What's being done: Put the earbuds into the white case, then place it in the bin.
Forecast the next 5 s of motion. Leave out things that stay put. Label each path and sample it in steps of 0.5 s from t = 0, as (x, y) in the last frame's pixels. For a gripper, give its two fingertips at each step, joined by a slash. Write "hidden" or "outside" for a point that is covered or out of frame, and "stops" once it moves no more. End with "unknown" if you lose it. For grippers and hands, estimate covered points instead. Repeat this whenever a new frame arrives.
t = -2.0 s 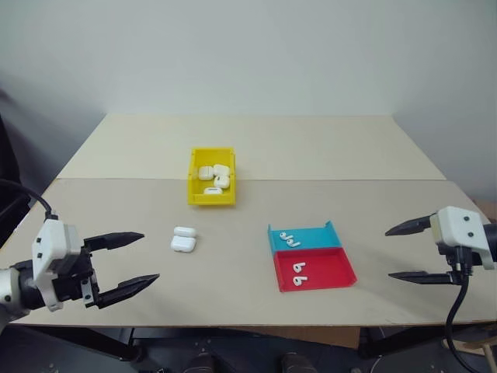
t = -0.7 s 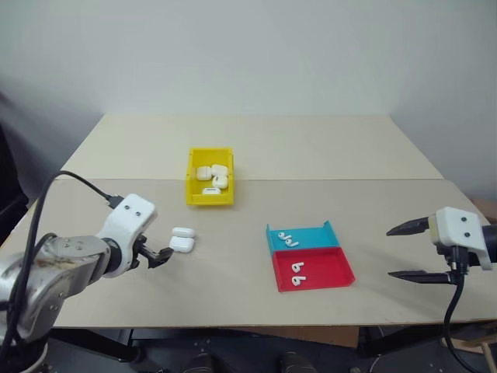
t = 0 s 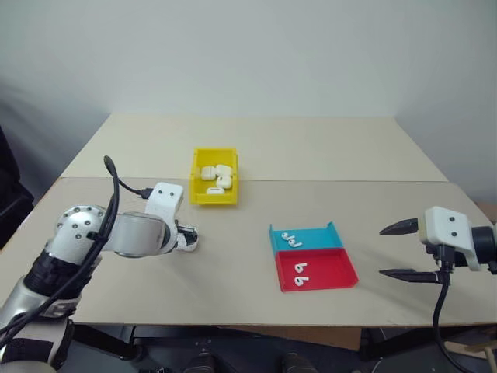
white earbud charging case: (184, 239) (189, 239) (189, 239) (189, 238) (187, 238) (193, 212) (218, 215) (223, 231) (224, 250) (224, 253) (227, 256)
left gripper: (171, 236)/(196, 238) (175, 241)/(201, 244) (177, 242)/(204, 246) (177, 242)/(202, 245) (175, 240)/(198, 244) (181, 217)/(205, 225) (208, 213)/(234, 231) (215, 225)/(240, 247) (215, 241)/(241, 266) (215, 245)/(241, 270) (217, 248)/(243, 273)
right gripper: (380, 233)/(378, 271) (379, 239)/(379, 277) (381, 244)/(380, 281) (382, 244)/(380, 281) (382, 243)/(379, 281) (378, 228)/(377, 266) (352, 232)/(361, 272) (330, 248)/(342, 284) (310, 265)/(318, 293) (302, 273)/(306, 293) (299, 275)/(303, 289)

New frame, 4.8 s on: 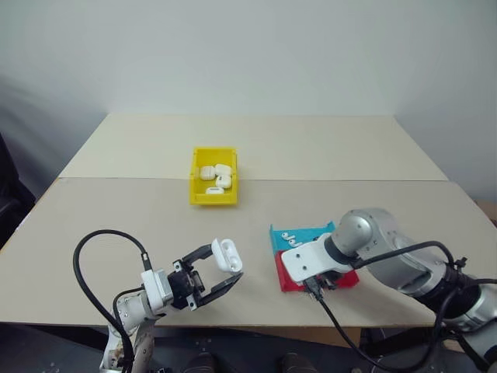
white earbud charging case: (227, 256) (227, 257) (227, 258) (227, 259) (231, 251) (239, 233) (245, 228) (247, 230) (246, 233) (238, 249) (229, 272)
white earbud: hidden hidden hidden hidden hidden (283, 166) (267, 191) (252, 213) (248, 221) (239, 239) (231, 262)
left gripper: (217, 247)/(243, 273) (217, 248)/(243, 273) (217, 250)/(243, 274) (218, 250)/(244, 275) (222, 243)/(248, 269) (229, 225)/(259, 253) (235, 220)/(266, 251) (237, 222)/(267, 254) (236, 225)/(265, 256) (228, 240)/(254, 270) (221, 262)/(243, 291)
right gripper: (299, 274)/(304, 290) (298, 275)/(301, 287) (297, 276)/(299, 286) (297, 277)/(299, 285) (294, 250)/(295, 259) (288, 182)/(287, 197) (267, 180)/(268, 197) (251, 202)/(252, 220) (252, 207)/(255, 236) (271, 207)/(276, 241) (286, 212)/(293, 232)

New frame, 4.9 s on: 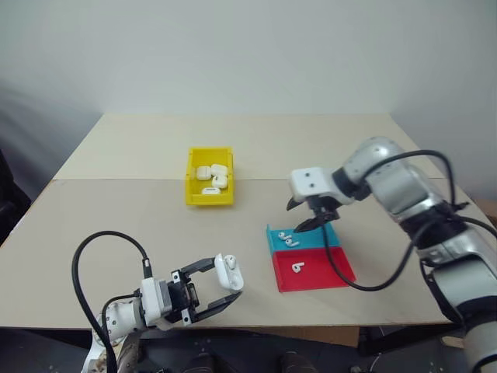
white earbud charging case: (229, 273) (230, 271) (231, 269) (231, 269) (231, 269) (232, 269) (232, 267) (234, 246) (240, 211) (245, 204) (246, 205)
white earbud: (231, 262) (231, 260) (232, 258) (232, 258) (232, 258) (233, 258) (233, 257) (234, 235) (240, 200) (246, 194) (247, 195)
white earbud: (287, 236) hidden hidden hidden hidden hidden hidden (287, 201) (287, 171) (267, 185) (258, 198)
left gripper: (221, 262)/(242, 291) (222, 260)/(244, 289) (223, 258)/(245, 287) (223, 258)/(245, 287) (223, 258)/(245, 287) (223, 258)/(246, 287) (224, 257)/(246, 285) (225, 237)/(249, 263) (231, 205)/(258, 228) (235, 200)/(262, 223) (236, 201)/(263, 225)
right gripper: (287, 210)/(294, 232) (283, 218)/(289, 235) (280, 227)/(284, 239) (280, 230)/(283, 240) (280, 232)/(283, 240) (280, 232)/(283, 240) (280, 226)/(282, 233) (286, 195)/(286, 203) (288, 164)/(283, 172) (270, 176)/(264, 186) (259, 189)/(254, 201)

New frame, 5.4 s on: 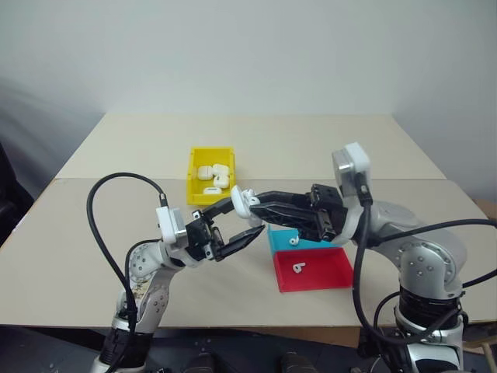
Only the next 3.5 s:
white earbud charging case: (247, 206) (250, 207) (256, 211) (258, 217) (256, 217) (242, 189) (208, 158) (206, 176)
white earbud: (248, 196) (251, 198) (256, 203) hidden hidden hidden hidden hidden
white earbud: (253, 204) (257, 211) (262, 215) (264, 219) hidden hidden hidden hidden
left gripper: (238, 201)/(265, 225) (240, 202)/(266, 228) (246, 204)/(267, 231) (247, 208)/(268, 235) (245, 207)/(265, 234) (233, 182)/(253, 203) (196, 154)/(219, 160) (189, 145)/(218, 150)
right gripper: (254, 196)/(249, 207) (253, 193)/(250, 209) (250, 169)/(248, 173) (235, 202)/(234, 208) (245, 198)/(245, 203) (262, 161)/(261, 165) (278, 175)/(278, 178) (285, 186)/(285, 190)

